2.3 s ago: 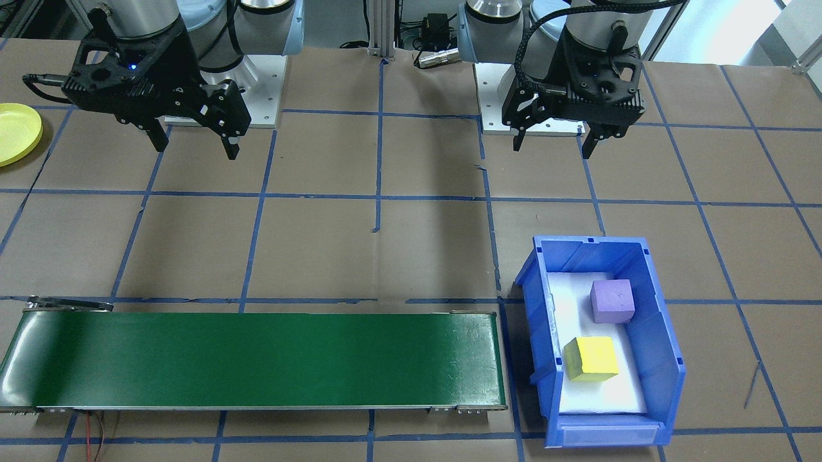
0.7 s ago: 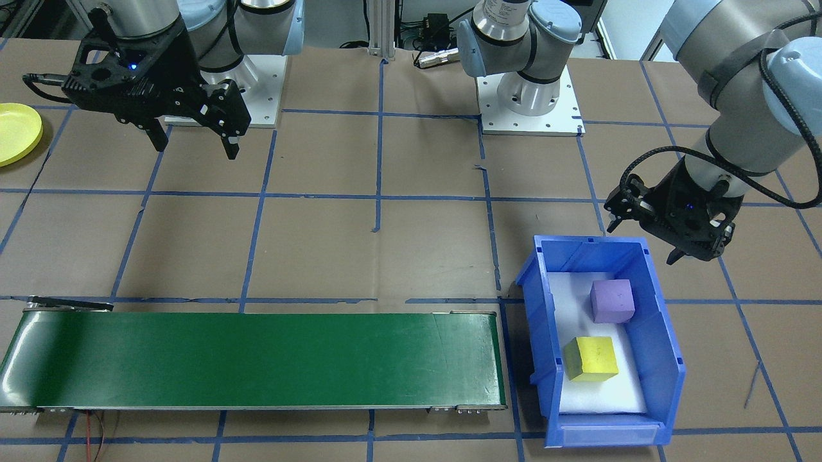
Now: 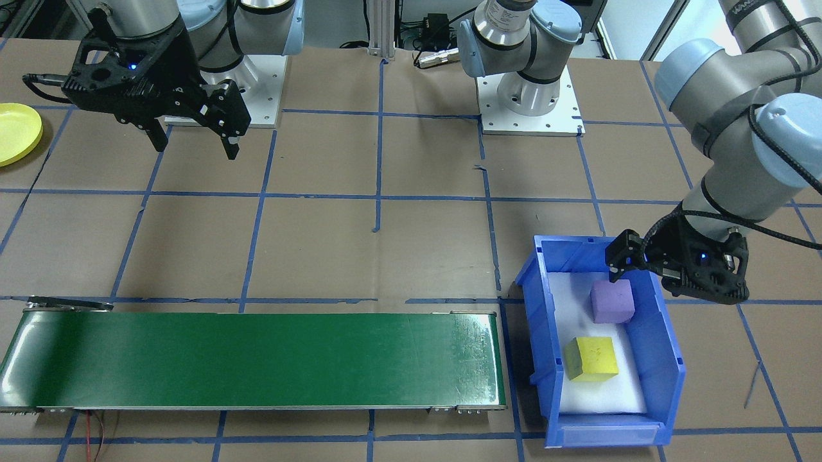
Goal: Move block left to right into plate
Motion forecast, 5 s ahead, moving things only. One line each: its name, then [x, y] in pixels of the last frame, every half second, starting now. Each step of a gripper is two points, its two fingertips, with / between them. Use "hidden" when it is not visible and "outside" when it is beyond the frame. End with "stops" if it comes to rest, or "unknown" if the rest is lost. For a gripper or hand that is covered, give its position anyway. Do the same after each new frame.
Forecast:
yellow block: [591, 358] [591, 358] [591, 358] [591, 358] [591, 358] [591, 358] [591, 358] [570, 347] [540, 332] [511, 316] [488, 321]
robot's left gripper: [672, 289]/[614, 275] [650, 307]/[597, 301] [644, 335]/[593, 331] [634, 342]/[585, 339] [628, 351]/[580, 348] [623, 353]/[575, 351] [603, 359]/[583, 359] [609, 362]/[597, 361] [589, 314]/[574, 312] [519, 297]/[504, 295] [493, 347]/[479, 345]

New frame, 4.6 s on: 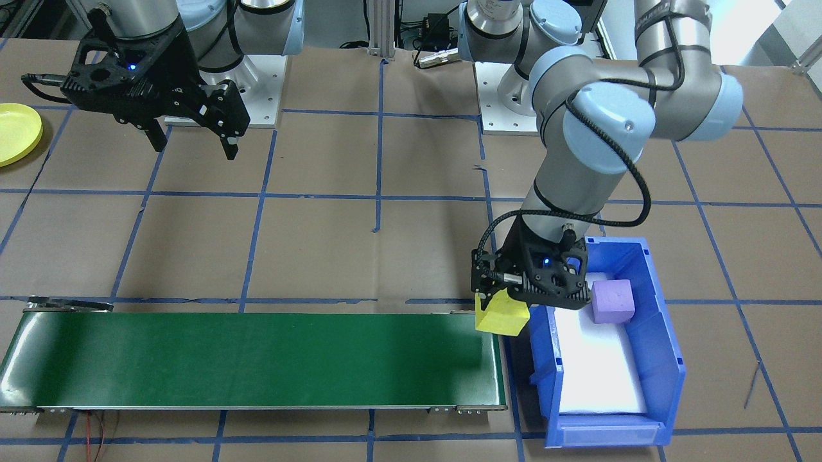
yellow block: [502, 312] [483, 325] [464, 338] [444, 352] [425, 352] [406, 352] [386, 352] [365, 352] [344, 352] [323, 352] [303, 352]
robot's left gripper: [508, 310]/[494, 308] [490, 353]/[467, 349] [498, 353]/[446, 347] [535, 331]/[477, 323] [612, 321]/[552, 309] [660, 313]/[603, 306] [665, 302]/[617, 307] [632, 290]/[597, 315] [637, 281]/[611, 317] [635, 280]/[612, 320] [625, 281]/[606, 321]
robot's right gripper: [231, 154]/[165, 147] [231, 154]/[165, 147] [231, 154]/[165, 147] [229, 155]/[162, 147] [168, 159]/[98, 152] [74, 173]/[1, 162] [26, 203]/outside [5, 262]/outside [12, 326]/outside [67, 349]/[16, 353] [86, 353]/[40, 360]

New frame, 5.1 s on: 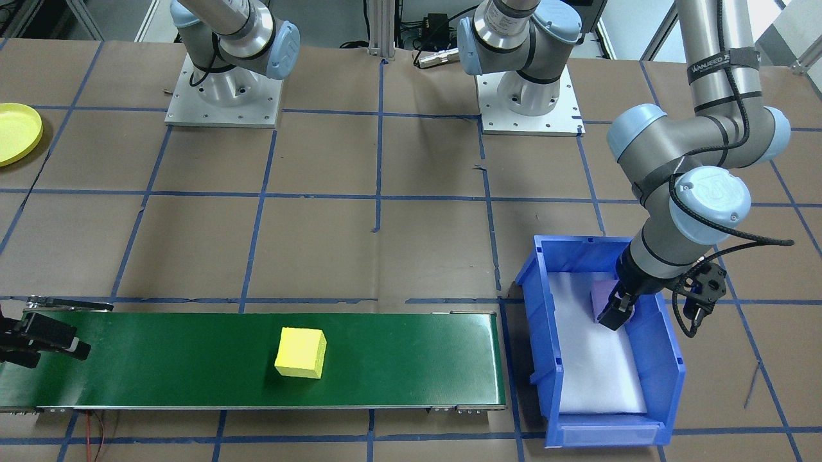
yellow block: [301, 352] [280, 352] [259, 352] [239, 353] [217, 353] [195, 353] [175, 353] [155, 353] [138, 351] [122, 349] [107, 348]
robot's right gripper: [87, 354]/[41, 361] [89, 357]/[44, 364] [95, 353]/[49, 362] [93, 356]/[47, 365] [92, 358]/[46, 366] [90, 357]/[44, 365] [89, 357]/[43, 364] [102, 359]/[56, 364] [127, 361]/[80, 365] [136, 362]/[91, 365] [135, 355]/[90, 357]

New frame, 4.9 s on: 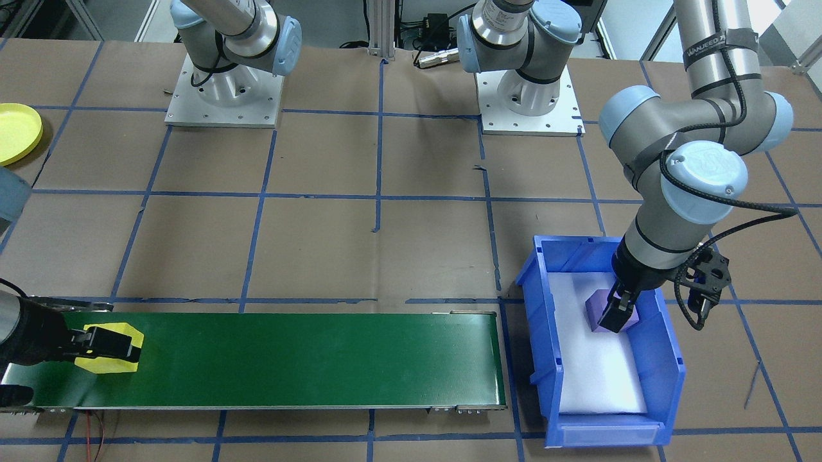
yellow block: [109, 348] [98, 347] [91, 346] hidden hidden hidden hidden [0, 136] stops
purple block: [611, 309] [611, 309] [612, 310] [613, 310] [613, 311] [602, 311] [569, 309] [536, 307] [505, 320] [474, 334] [444, 349]
robot's left gripper: [622, 282]/[606, 325] [617, 284]/[609, 330] [614, 283]/[608, 329] [613, 285]/[608, 328] [609, 299]/[606, 320] [617, 300]/[615, 322] [598, 284]/[593, 306] [541, 284]/[531, 303] [497, 323]/[482, 346] [483, 321]/[456, 358] [500, 297]/[464, 329]
robot's right gripper: [137, 357]/[92, 359] [119, 351]/[99, 351] [105, 348]/[88, 349] [25, 331]/[7, 330] outside outside outside outside outside outside outside

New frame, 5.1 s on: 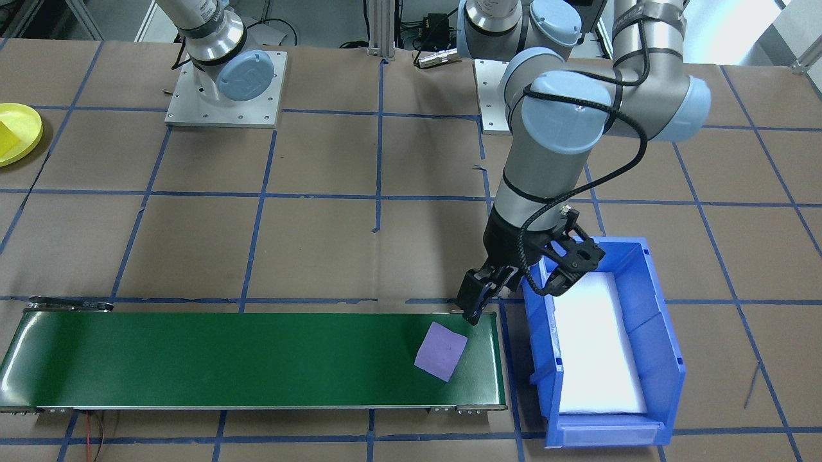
purple block: [441, 350] [420, 351] [399, 351] [379, 352] [358, 352] [337, 352] [316, 352] [295, 352] [274, 352] [253, 352] [232, 352]
robot's left gripper: [506, 292]/[469, 323] [596, 225]/[556, 256] [667, 207]/[608, 224] [682, 198]/[619, 212] [677, 196]/[615, 208] [673, 195]/[610, 206] stops
robot's right gripper: outside outside [63, 310]/[13, 315] [84, 328]/[38, 334] [84, 335]/[39, 340] stops

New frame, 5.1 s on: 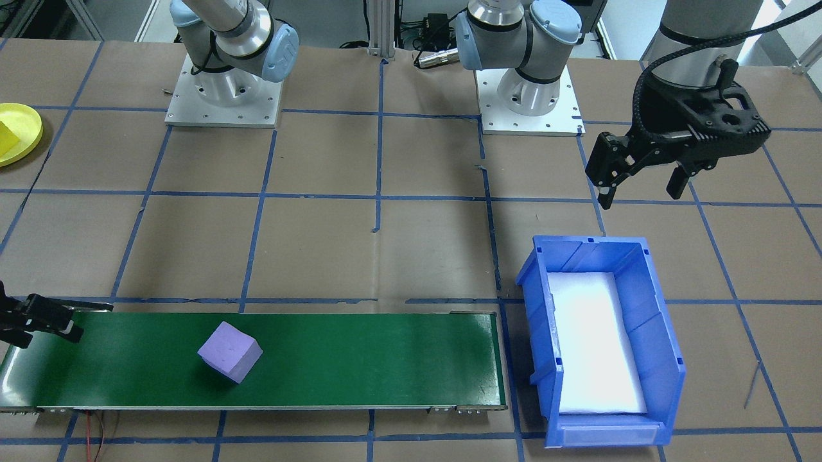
purple block: [230, 352] [209, 352] [188, 352] [167, 352] [147, 352] [126, 352] [115, 352] [102, 348] [86, 342] [74, 338] hidden
robot's left gripper: [670, 195]/[606, 205] [670, 196]/[606, 205] [670, 196]/[606, 205] [677, 193]/[612, 203] [672, 183]/[607, 193] [631, 175]/[567, 180] [621, 167]/[558, 173] [621, 158]/[559, 165] [625, 150]/[561, 158] stops
robot's right gripper: [79, 338]/[33, 343] [80, 338]/[33, 343] [83, 345]/[44, 339] [99, 351]/[64, 337] [122, 354]/[86, 339] [128, 360]/[92, 345] [129, 370]/[95, 355] [130, 364]/[107, 355] [122, 354]/[104, 348] [73, 343]/[51, 339] outside

